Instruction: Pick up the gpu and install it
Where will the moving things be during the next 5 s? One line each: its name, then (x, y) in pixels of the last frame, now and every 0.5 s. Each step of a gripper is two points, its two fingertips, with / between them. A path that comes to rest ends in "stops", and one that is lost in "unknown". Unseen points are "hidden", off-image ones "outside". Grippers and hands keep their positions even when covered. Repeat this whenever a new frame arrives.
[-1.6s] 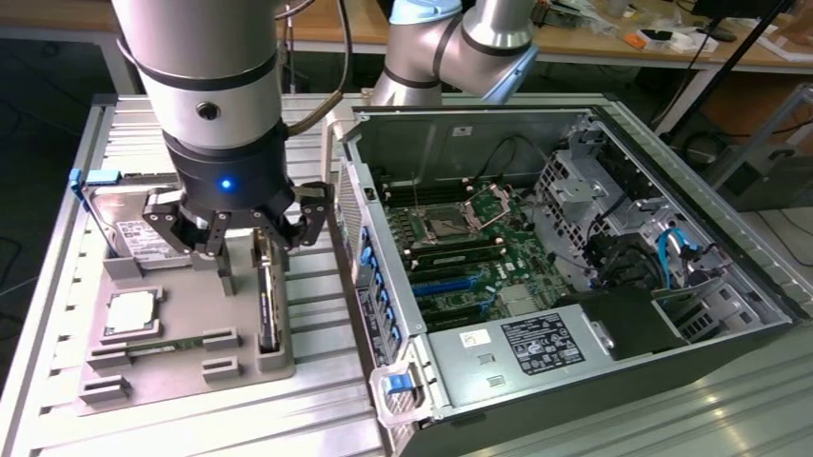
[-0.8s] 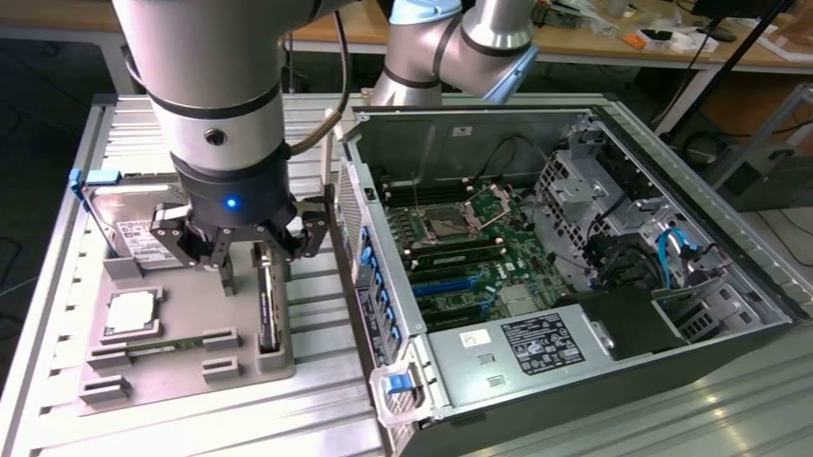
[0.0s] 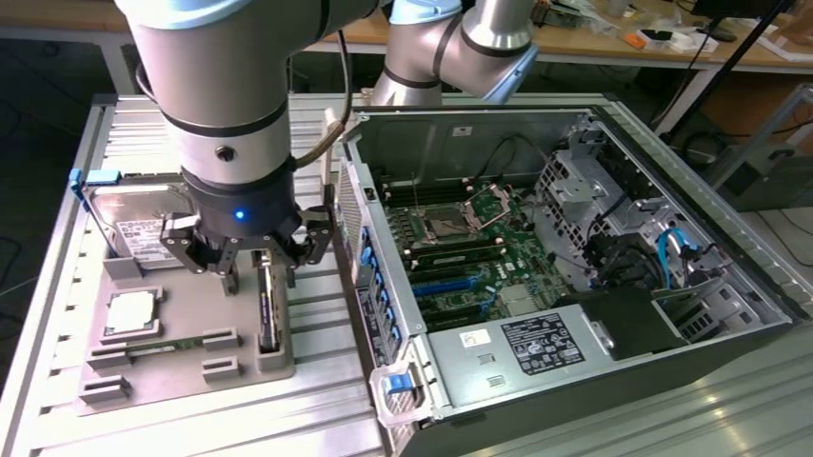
gripper: (288, 281)/(236, 286) (288, 287)/(238, 292) (289, 291)/(239, 296) (289, 295)/(240, 300) (289, 295)/(241, 300) (289, 295)/(241, 300) (283, 297)/(249, 300) (278, 298)/(253, 301) stops

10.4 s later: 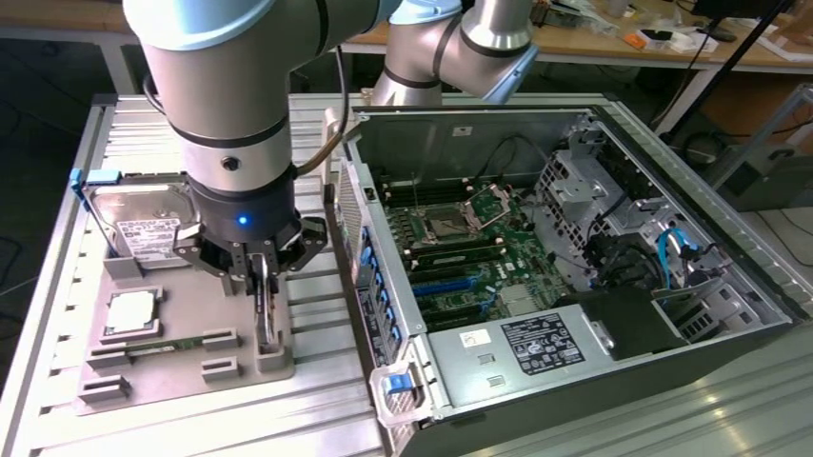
graphics card: (264, 289) (264, 287) (264, 285) (264, 284) (264, 284) (264, 284) (264, 283) (264, 281) (263, 278) (261, 271) (260, 263)
gripper: (273, 287)/(256, 289) (272, 284)/(255, 286) (272, 281)/(255, 282) (272, 281)/(255, 282) (272, 281)/(255, 282) (272, 281)/(255, 282) (272, 280)/(255, 282) (272, 278)/(254, 280) (271, 273)/(254, 275) (270, 263)/(252, 265) (269, 255)/(250, 256)

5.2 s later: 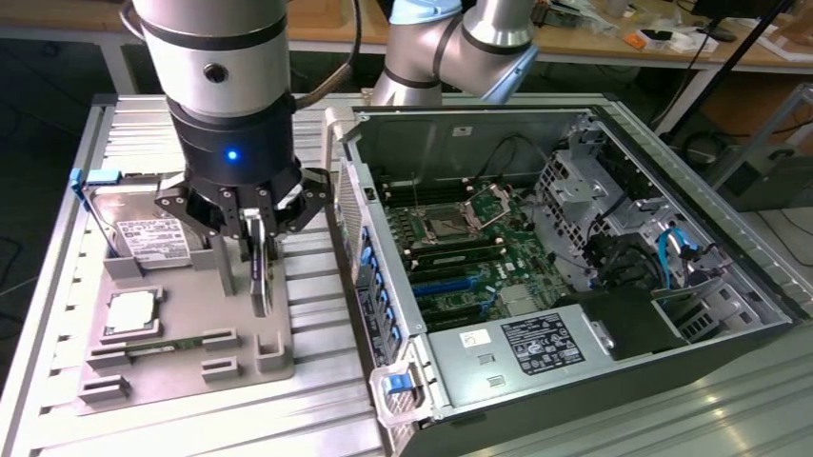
graphics card: (259, 260) (259, 256) (258, 252) (257, 247) (255, 241) (254, 235) (254, 231) (253, 228) (251, 222) (250, 215) (248, 208)
gripper: (268, 253)/(250, 255) (268, 249)/(249, 251) (267, 244)/(248, 245) (266, 239)/(247, 240) (265, 233)/(245, 234) (264, 226)/(243, 227) (263, 222)/(242, 223) (262, 219)/(242, 220) (262, 216)/(241, 217) (260, 211)/(239, 212) (259, 205)/(237, 206)

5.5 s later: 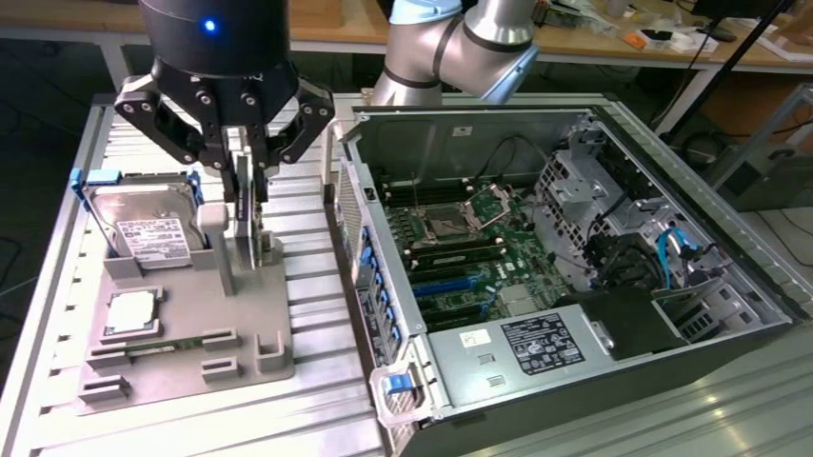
graphics card: (246, 201) (251, 199) (256, 197) (262, 195) (268, 193) (282, 192) (299, 191) (318, 189) (331, 188) (344, 188) (357, 187)
gripper: (258, 196)/(236, 197) (257, 189)/(234, 189) (257, 188)/(234, 189) (264, 187)/(242, 188) (278, 186)/(256, 187) (292, 185)/(271, 186) (307, 184)/(286, 185) (322, 183)/(302, 183) (336, 182)/(316, 182) (349, 181)/(329, 181) (361, 180)/(342, 180)

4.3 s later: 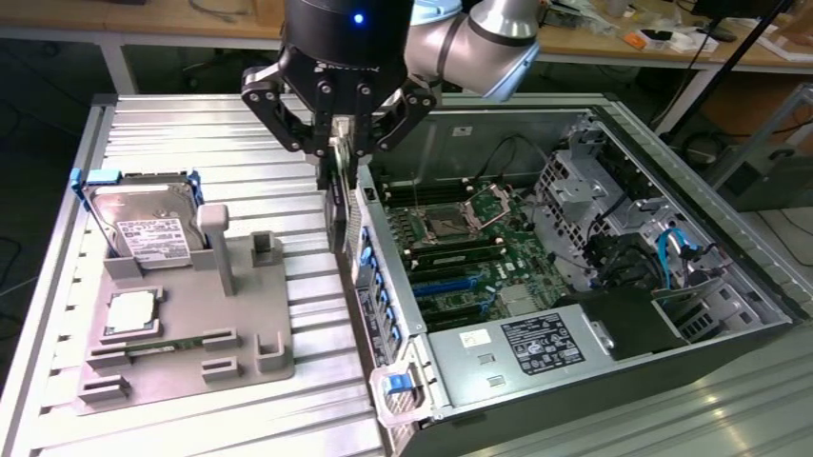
graphics card: (339, 188) (352, 187) (362, 187) (378, 186) (395, 185) (412, 184) (428, 183) (440, 182) (450, 181) (466, 180) (477, 179)
gripper: (344, 181)/(324, 182) (356, 180)/(337, 181) (369, 179)/(350, 179) (384, 178)/(366, 178) (402, 177)/(383, 177) (418, 175)/(400, 176) (432, 174)/(415, 174) (446, 173)/(428, 173) (457, 172)/(440, 172) (472, 171)/(455, 171) (484, 170)/(467, 170)

